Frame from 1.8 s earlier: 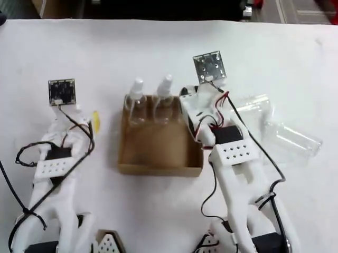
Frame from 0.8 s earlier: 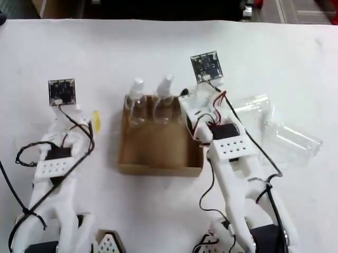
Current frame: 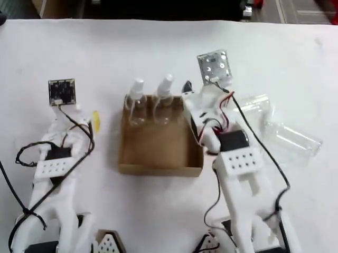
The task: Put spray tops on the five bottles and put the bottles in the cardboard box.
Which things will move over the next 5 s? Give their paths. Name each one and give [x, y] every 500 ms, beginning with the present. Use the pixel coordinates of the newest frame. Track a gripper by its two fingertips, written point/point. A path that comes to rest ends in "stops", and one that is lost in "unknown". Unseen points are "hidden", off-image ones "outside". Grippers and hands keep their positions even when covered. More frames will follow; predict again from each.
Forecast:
white spray top: hidden hidden hidden hidden [69, 134] [69, 135] [67, 137] [61, 144] [59, 150] hidden hidden
left gripper: [76, 110]/[96, 111] [73, 110]/[93, 111] [68, 106]/[88, 108] [55, 100]/[71, 109] [52, 95]/[61, 111] [66, 89]/[75, 100] [56, 97]/[65, 110] [40, 111]/[47, 126] [42, 126]/[46, 145] [57, 135]/[61, 156] [63, 140]/[67, 162]
right gripper: [189, 81]/[206, 81] [225, 103]/[235, 104] [248, 119]/[255, 122] [249, 122]/[258, 124] [247, 120]/[256, 122] [245, 121]/[254, 122] [235, 121]/[248, 122] stops

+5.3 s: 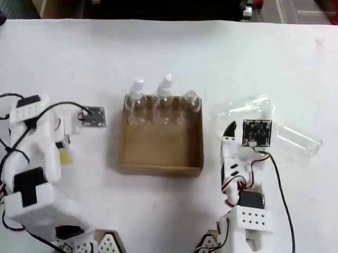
white spray top: hidden hidden hidden hidden [128, 66] [92, 101] [143, 63] [190, 37] [203, 34] [207, 38] [208, 47]
left gripper: [63, 142]/[68, 163] [64, 144]/[69, 165] [74, 122]/[81, 136] [87, 97]/[96, 107] [119, 59]/[135, 70] [86, 87]/[107, 99] [136, 53]/[156, 62] [185, 28]/[201, 34] [199, 26]/[213, 30] [203, 29]/[217, 33] [204, 39]/[218, 42]

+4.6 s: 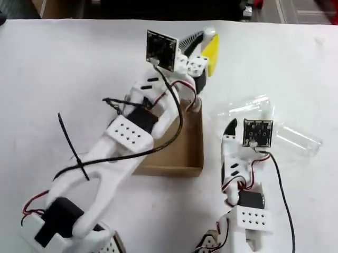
white spray top: [208, 39] [208, 49] hidden [192, 92] stops
left gripper: [203, 31]/[218, 34] [204, 41]/[218, 44] [200, 55]/[221, 58] [151, 45]/[177, 49] [92, 73]/[118, 71] [61, 97]/[85, 91] [68, 101]/[90, 96] [75, 103]/[97, 99] [79, 103]/[101, 100] [83, 104]/[105, 101] [86, 104]/[107, 103]

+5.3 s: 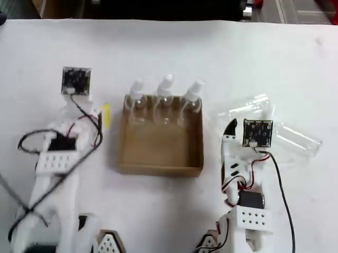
left gripper: [86, 103]/[107, 103] [81, 108]/[101, 108] [81, 109]/[102, 109] [81, 109]/[100, 110] [81, 109]/[96, 110] [81, 109]/[107, 110] [81, 109]/[99, 111] [81, 109]/[100, 111] [78, 108]/[94, 109] [75, 105]/[92, 103] [84, 104]/[103, 105]
right gripper: [236, 119]/[246, 119] [236, 119]/[246, 119] [240, 119]/[250, 120] [243, 119]/[254, 121] [243, 119]/[254, 121] [243, 119]/[254, 121] [243, 119]/[254, 121] [242, 119]/[253, 121] [238, 119]/[248, 120] [235, 119]/[248, 120] [235, 119]/[248, 120]

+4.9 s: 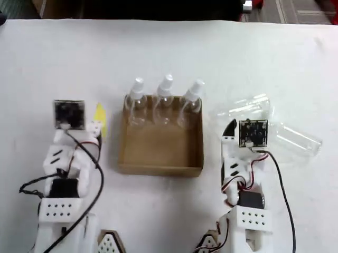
left gripper: [80, 104]/[100, 103] [97, 107]/[115, 110] [81, 105]/[100, 106] stops

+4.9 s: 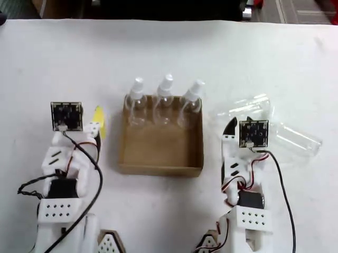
left gripper: [80, 105]/[98, 106] [80, 105]/[98, 106] [80, 105]/[98, 106] [80, 105]/[98, 106] [80, 105]/[98, 106] [80, 105]/[98, 106] [80, 105]/[98, 105] [78, 103]/[96, 102] [75, 101]/[92, 100] stops
right gripper: [236, 117]/[248, 116] [236, 117]/[248, 116] [236, 117]/[248, 116] [236, 117]/[248, 116] [236, 117]/[248, 116] [238, 117]/[251, 117] [242, 116]/[254, 115] [240, 114]/[251, 107] [238, 119]/[243, 102] [246, 117]/[250, 97] [248, 120]/[250, 99]

